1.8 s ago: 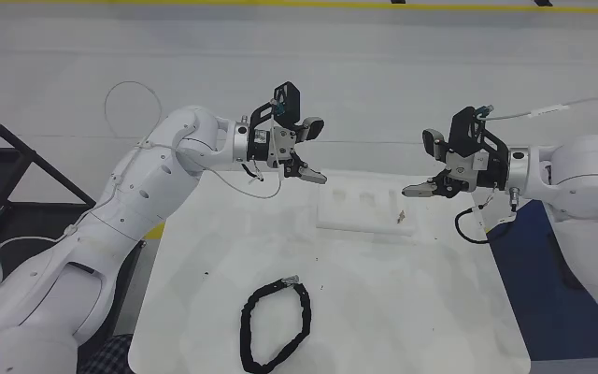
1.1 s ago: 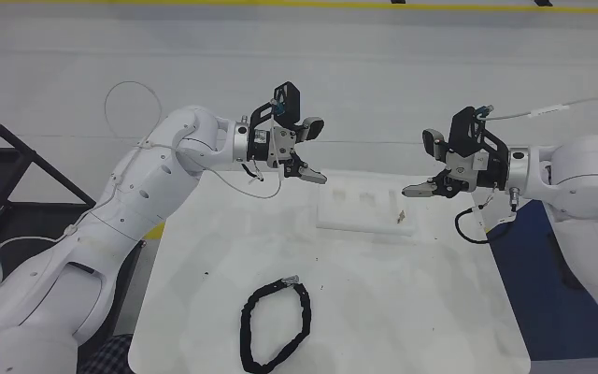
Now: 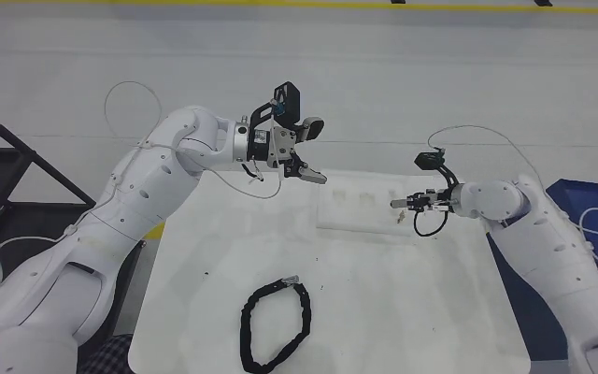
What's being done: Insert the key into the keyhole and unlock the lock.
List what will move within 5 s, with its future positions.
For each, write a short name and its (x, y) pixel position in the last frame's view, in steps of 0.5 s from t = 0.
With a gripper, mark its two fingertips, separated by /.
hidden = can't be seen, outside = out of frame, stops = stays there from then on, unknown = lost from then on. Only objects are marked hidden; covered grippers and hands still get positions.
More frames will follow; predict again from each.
small metal key: (401, 217) hidden hidden hidden hidden hidden hidden hidden (397, 188) (386, 188) (393, 190)
robot's right gripper: (389, 205)/(423, 199) (381, 215)/(415, 212) (378, 217)/(411, 212) (380, 219)/(407, 213) (389, 219)/(405, 216) (394, 219)/(403, 217) (399, 217)/(399, 217) (409, 203)/(409, 203) (393, 185)/(394, 185) (379, 187)/(380, 186) (393, 188)/(394, 187)

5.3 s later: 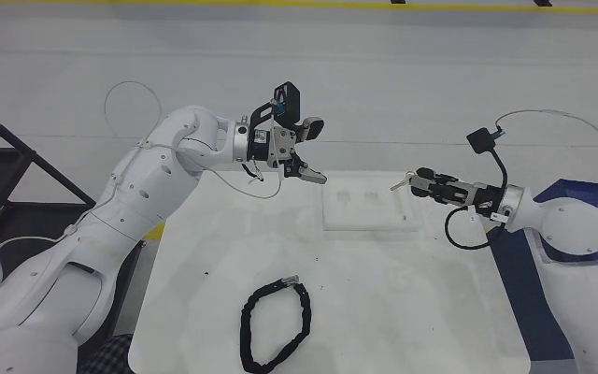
robot's left gripper: (322, 125)/(325, 183) (324, 144)/(325, 203) (324, 204)/(321, 257) (316, 220)/(309, 271) (313, 220)/(309, 270) (292, 248)/(283, 299) (284, 257)/(273, 307) (284, 257)/(274, 307) (283, 255)/(284, 306) (281, 258)/(284, 311) (288, 270)/(290, 301)

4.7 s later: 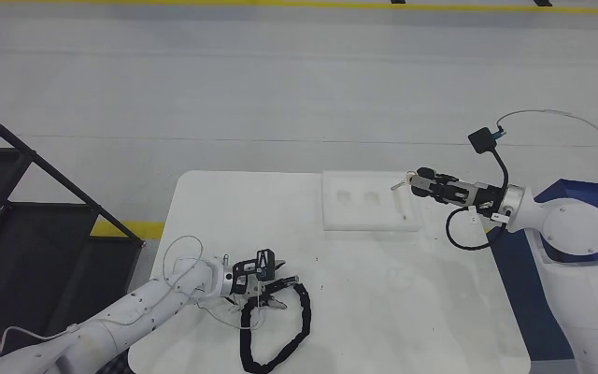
small metal key: (405, 182) (405, 182) (405, 182) (390, 192) (395, 191) (393, 196) (391, 201) (389, 206) (389, 204) (396, 200) (395, 201)
black chain lock: (275, 324) (277, 320) (280, 309) (311, 255) (327, 258) (339, 252) (350, 246) (362, 240) stops
robot's left gripper: (283, 261)/(285, 310) (292, 281)/(292, 285) (299, 263)/(299, 265) (318, 233)/(318, 235) (336, 227)/(337, 229) (336, 227)/(337, 229) (354, 218)/(355, 220) (370, 216)/(371, 218) stops
robot's right gripper: (408, 179)/(408, 179) (408, 179)/(408, 179) (408, 179)/(408, 179) (392, 190)/(392, 190) (399, 187)/(400, 187) (400, 187)/(400, 187) (398, 200)/(398, 200) (390, 204)/(391, 204) (392, 201)/(393, 200) (399, 198)/(400, 198) (393, 201)/(394, 201)

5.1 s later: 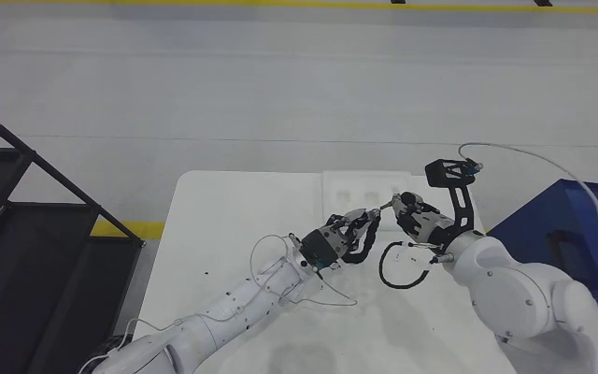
small metal key: (392, 203) (383, 202) (382, 204) (384, 204) (384, 204) (383, 205) (383, 206) (383, 207) (385, 208) (386, 211) (387, 215)
robot's right gripper: (392, 201)/(393, 201) (383, 200)/(384, 200) (382, 203)/(382, 203) (384, 201)/(385, 201) (383, 203)/(384, 203) (381, 205)/(382, 205) (381, 205)/(382, 205) (379, 208)/(380, 208) (381, 211)/(382, 211) (382, 215)/(383, 215) (380, 220)/(380, 220)

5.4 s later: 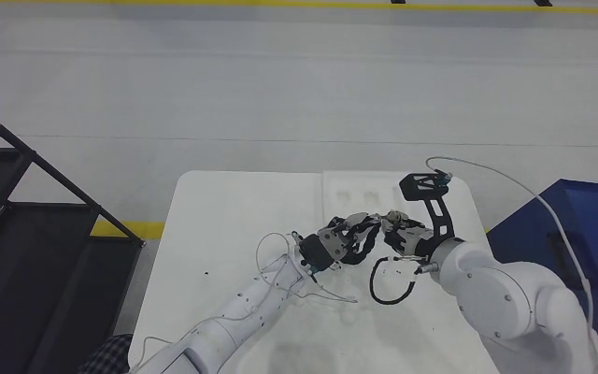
small metal key: (388, 218) (387, 210) (387, 202) (392, 206) (398, 214) (400, 223) (398, 227) (397, 231) stops
black chain lock: (360, 240) (358, 237) (357, 234) (354, 237) (353, 242) (358, 245) (357, 249) (356, 252) (356, 253) (360, 258) (364, 263)
robot's left gripper: (371, 217)/(372, 219) (372, 220)/(373, 221) (367, 208)/(368, 209) (374, 202)/(375, 204) (373, 213)/(373, 215) (382, 220)/(382, 222) (381, 221)/(381, 223) (378, 230)/(378, 232) stops
robot's right gripper: (381, 222)/(381, 222) (380, 226)/(381, 226) (363, 227)/(403, 220) (379, 249)/(430, 210) (380, 261)/(424, 214) (371, 274)/(407, 215) (374, 273)/(408, 212) (388, 264)/(406, 205) (394, 245)/(400, 222) (392, 233)/(392, 232) (393, 233)/(394, 231)

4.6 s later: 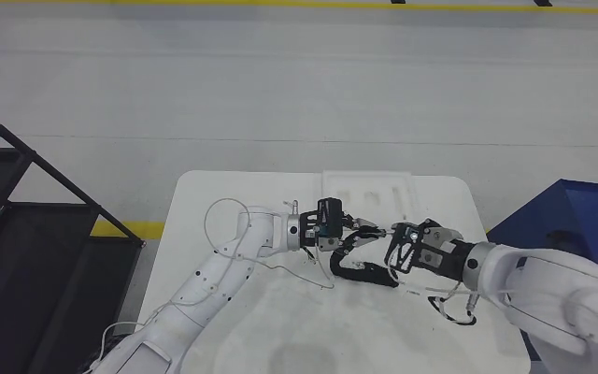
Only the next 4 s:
small metal key: (397, 233) (395, 236) (386, 263) (377, 289) (374, 301) stops
black chain lock: (363, 262) (364, 264) (355, 267) (352, 276) stops
robot's left gripper: (379, 232)/(379, 234) (376, 233)/(376, 235) (365, 257)/(365, 259) (367, 253)/(365, 287) (346, 184)/(347, 242) (328, 134)/(334, 194) (315, 124)/(322, 184) (314, 131)/(319, 189) (313, 131)/(319, 189)
robot's right gripper: (392, 233)/(392, 232) (390, 240)/(398, 224) (388, 256)/(427, 199) (383, 258)/(420, 202) (385, 248)/(410, 194) (393, 214)/(408, 154) (394, 202)/(408, 144) stops

